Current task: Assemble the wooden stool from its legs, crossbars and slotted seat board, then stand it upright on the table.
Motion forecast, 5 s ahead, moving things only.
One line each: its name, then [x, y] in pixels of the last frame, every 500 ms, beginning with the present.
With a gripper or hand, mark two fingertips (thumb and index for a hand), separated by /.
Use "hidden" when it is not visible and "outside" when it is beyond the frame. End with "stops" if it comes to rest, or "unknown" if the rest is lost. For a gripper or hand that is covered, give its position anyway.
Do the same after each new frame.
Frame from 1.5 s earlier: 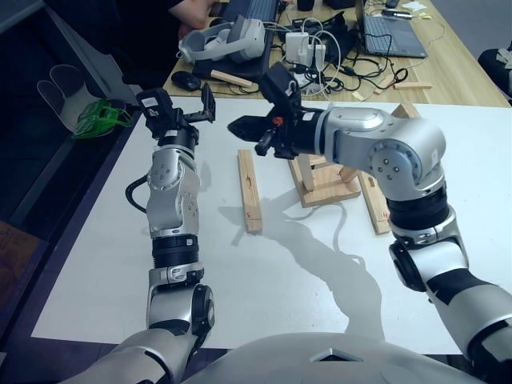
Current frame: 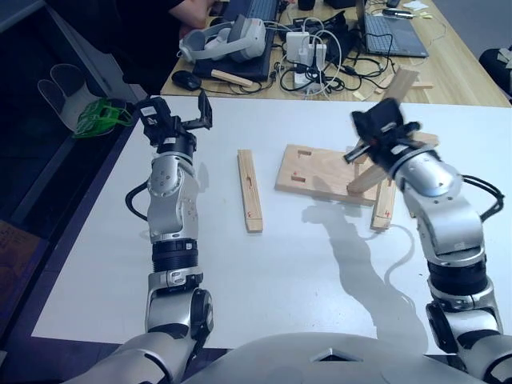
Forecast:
wooden seat board with two legs attached: [352, 157] [345, 168] [337, 180] stops
wooden leg marked 4: [386, 190] [395, 191] [405, 191] [406, 191] [404, 192] [399, 191] stops
wooden crossbar with black ends: [411, 194] hidden hidden [418, 191] [416, 192] [416, 191] [416, 189] [440, 149] [415, 100] [345, 62] [305, 39]
left gripper: [162, 98]/[203, 90] [163, 97]/[205, 89] [164, 95]/[208, 88] [151, 95]/[196, 81] [149, 98]/[196, 83] [154, 95]/[199, 83] [156, 92]/[201, 80] [142, 65]/[189, 51] [167, 35]/[212, 23] [225, 13]/[263, 9] [260, 0]/[293, 0]
right gripper: [365, 133]/[370, 138] [370, 72]/[378, 75] [375, 12]/[386, 13] [436, 196]/[442, 195] [434, 234]/[439, 231] [416, 216]/[430, 213] [412, 206]/[424, 203] [437, 168]/[446, 166] [414, 125]/[428, 117] [352, 93]/[370, 77] [314, 74]/[335, 53]

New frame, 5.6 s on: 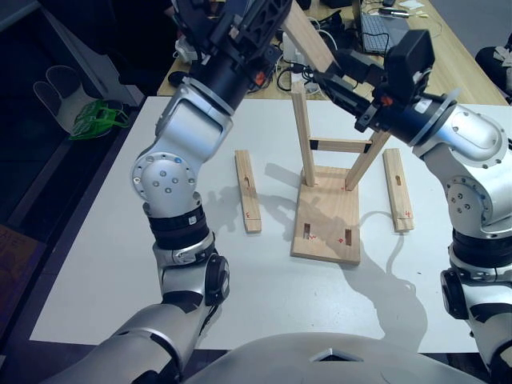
wooden seat board with two legs attached: [336, 182] [336, 182] [336, 182] [336, 182] [336, 182] [338, 183] [345, 184] stops
wooden crossbar with black ends: [306, 37] [275, 78] [243, 120] [230, 120] [229, 114] [229, 115] [225, 113] [226, 113] [218, 88] [226, 78] [219, 121]
left gripper: [260, 0]/[292, 0] [244, 48]/[267, 47] [227, 97]/[241, 94] [214, 98]/[227, 94] [212, 95]/[227, 91] [212, 96]/[226, 94] [204, 94]/[217, 90] [204, 94]/[217, 90] [194, 65]/[206, 62] [206, 57]/[220, 53] [202, 103]/[214, 100]
right gripper: [314, 75]/[336, 54] [318, 121]/[332, 103] [322, 168]/[327, 152] [273, 184]/[275, 180] [241, 157]/[243, 155] [263, 178]/[265, 175] [269, 215]/[271, 212] [258, 210]/[260, 206] [266, 207]/[269, 204] [255, 188]/[258, 186] [322, 168]/[325, 166]

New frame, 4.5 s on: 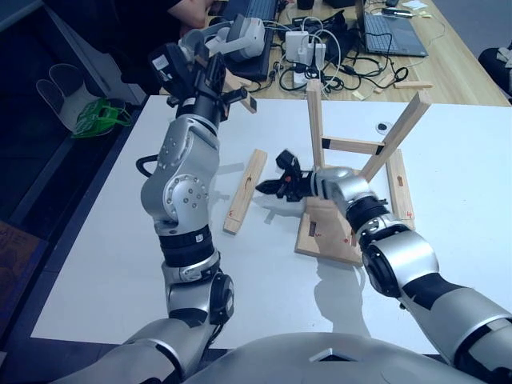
wooden crossbar with black ends: [226, 78] [219, 121] [211, 164] [214, 167] [229, 169] [223, 169] [222, 168] [226, 165] [230, 162] [234, 162] [238, 162]
left gripper: [206, 57]/[220, 53] [202, 103]/[214, 100] [198, 150]/[207, 147] [197, 154]/[206, 152] [211, 155]/[220, 154] [205, 156]/[214, 154] [204, 154]/[213, 152] [211, 148]/[220, 147] [218, 144]/[227, 144] [226, 144]/[235, 146] [234, 144]/[243, 148]
right gripper: [255, 188]/[258, 186] [322, 168]/[325, 166] [388, 148]/[392, 146] [378, 151]/[382, 149] [375, 150]/[379, 148] stops

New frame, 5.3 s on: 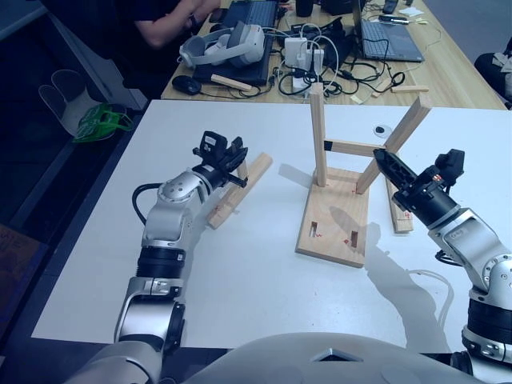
wooden leg marked 3: [240, 190] [242, 190] [241, 188] [241, 188] [242, 188] [242, 188] [239, 196] [236, 206] [236, 206] [236, 206] [242, 208]
wooden crossbar with black ends: [241, 162] [240, 163] [237, 160] [243, 162] [241, 162] [238, 161] [235, 171] [234, 183] [234, 183] [234, 183] [256, 200]
left gripper: [239, 144]/[247, 149] [235, 145]/[244, 149] [199, 86]/[228, 92] [232, 156]/[242, 162] [232, 97]/[255, 101] [231, 96]/[253, 100] [218, 90]/[240, 94] [202, 79]/[226, 82] [245, 149]/[261, 157] [172, 128]/[199, 132] [223, 150]/[244, 157]

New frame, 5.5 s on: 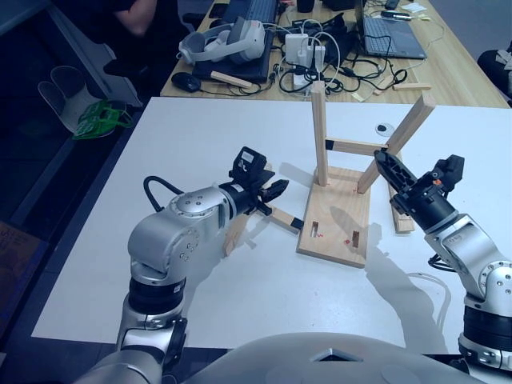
wooden seat board with two legs attached: [348, 185] [348, 185] [348, 185] [348, 185] [348, 185] [348, 185] [348, 185] [340, 181] [336, 166] [333, 148] [324, 142]
wooden leg marked 3: [248, 209] [247, 209] [246, 209] [243, 196] [229, 132] [216, 69] [223, 63] [225, 50] [224, 56] [223, 67] [226, 73]
wooden crossbar with black ends: [279, 216] [278, 216] [277, 215] [276, 203] [269, 144] [263, 84] [272, 75] [278, 57] [276, 66] [272, 82] [274, 90]
left gripper: [274, 173]/[289, 182] [266, 176]/[280, 185] [258, 180]/[271, 188] [247, 172]/[259, 179] [224, 118]/[239, 122] [201, 65]/[218, 66] [205, 63]/[224, 61] [208, 51]/[225, 47] [207, 56]/[225, 53] [206, 65]/[224, 65] [210, 72]/[228, 71]
right gripper: [374, 153]/[378, 150] [373, 154]/[377, 151] [372, 155]/[376, 152] [369, 158]/[372, 156] [356, 172]/[359, 169] [343, 185]/[345, 183] [361, 222]/[363, 219] [349, 229]/[352, 226] [349, 214]/[352, 211] [356, 197]/[359, 194] [348, 174]/[350, 171]
human hand on the right: outside outside outside [216, 10]/[225, 20] [195, 6]/[204, 13] [175, 2]/[182, 5] [169, 1]/[176, 4] [168, 3]/[175, 8] [184, 6]/[193, 14] [205, 8]/[216, 21] [178, 7]/[187, 14]

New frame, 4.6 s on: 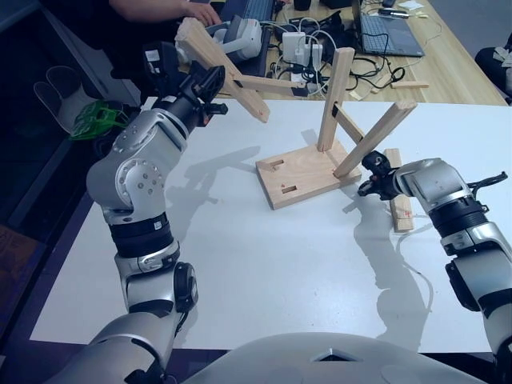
wooden seat board with two legs attached: [332, 145] [323, 142] [323, 142] [323, 142] [323, 142] [323, 142] [324, 139] [324, 137] [325, 138] [326, 135] [326, 132]
wooden leg marked 3: [222, 70] [226, 74] [239, 110] [248, 127] [254, 132] [261, 132] [262, 131] [269, 133] [275, 135] [280, 137] [283, 138]
wooden crossbar with black ends: [271, 86] [275, 90] [282, 127] [287, 146] [291, 156] [295, 158] [297, 153] [306, 155] [313, 158] [320, 155] [324, 152]
left gripper: [206, 67]/[224, 67] [211, 73]/[229, 72] [222, 105]/[240, 106] [232, 120]/[249, 123] [240, 126]/[256, 131] [247, 126]/[263, 132] [248, 125]/[264, 130] [258, 98]/[279, 106] [272, 70]/[298, 76] [285, 44]/[315, 45] [283, 8]/[322, 8]
right gripper: [358, 194]/[360, 190] [346, 170]/[348, 167] [375, 172]/[380, 166] [388, 169]/[392, 163] [388, 165]/[392, 160] [387, 163]/[391, 158] [385, 162]/[389, 157] [384, 164]/[388, 159] [384, 163]/[388, 158] [387, 158]/[392, 153] [417, 164]/[422, 159]
human hand on the right: [210, 9]/[221, 22] [171, 6]/[179, 10] outside outside outside outside outside [202, 5]/[211, 15] [205, 7]/[214, 18] [209, 4]/[217, 12] [211, 4]/[219, 12]

